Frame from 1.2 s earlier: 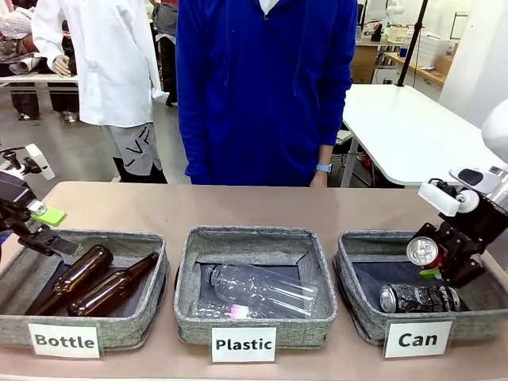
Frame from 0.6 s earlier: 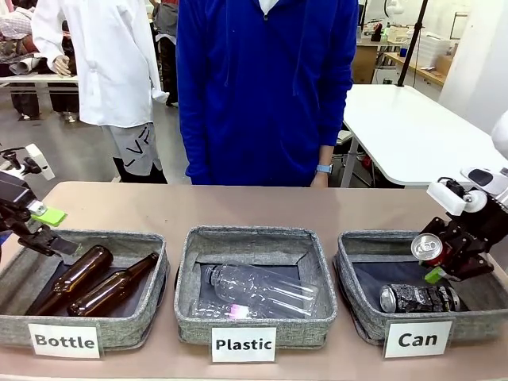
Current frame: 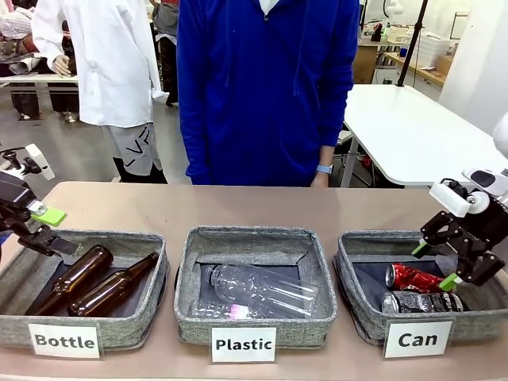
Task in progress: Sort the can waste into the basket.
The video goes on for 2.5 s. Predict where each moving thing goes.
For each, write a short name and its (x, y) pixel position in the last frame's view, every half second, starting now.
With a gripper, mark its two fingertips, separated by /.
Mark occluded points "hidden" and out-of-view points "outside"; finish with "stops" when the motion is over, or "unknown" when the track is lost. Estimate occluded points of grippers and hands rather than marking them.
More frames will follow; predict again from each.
robot's right gripper: (416, 261)/(441, 292) (404, 225)/(426, 247) (391, 195)/(398, 180) (379, 203)/(375, 179) (383, 200)/(379, 176) (383, 200)/(379, 176)

